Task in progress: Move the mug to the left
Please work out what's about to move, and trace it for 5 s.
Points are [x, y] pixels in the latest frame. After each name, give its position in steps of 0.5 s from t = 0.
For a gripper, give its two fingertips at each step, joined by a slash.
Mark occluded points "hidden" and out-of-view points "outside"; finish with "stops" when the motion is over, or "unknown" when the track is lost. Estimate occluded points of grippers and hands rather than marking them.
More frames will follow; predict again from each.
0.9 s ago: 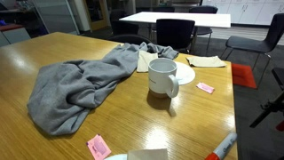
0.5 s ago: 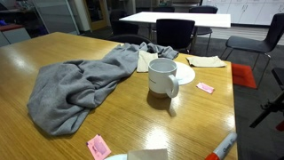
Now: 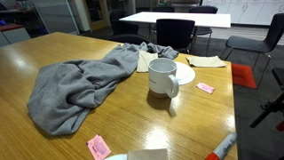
gripper: outside outside [225, 5]/[215, 6] [209, 20]/[199, 24] [196, 34]/[186, 40] [186, 43]/[178, 51] [179, 51]/[172, 60] [173, 56]/[166, 66] [166, 61]/[160, 71] [165, 68]/[161, 74] [163, 72]/[162, 73]

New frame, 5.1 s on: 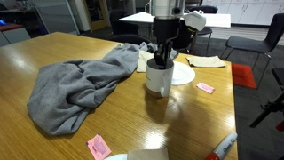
white mug: [160, 78] [158, 76] [149, 67] [140, 71] [130, 74] [122, 78] [120, 86] [120, 91] stops
gripper: [163, 72]/[162, 73] [161, 70]/[161, 71] [153, 62]/[152, 63] [140, 59]/[139, 60] [131, 63]/[130, 65] [127, 71]/[126, 73] [126, 79]/[125, 80] [127, 84]/[126, 86] [125, 77]/[120, 88] [124, 59]/[113, 75] [137, 34]/[125, 46]

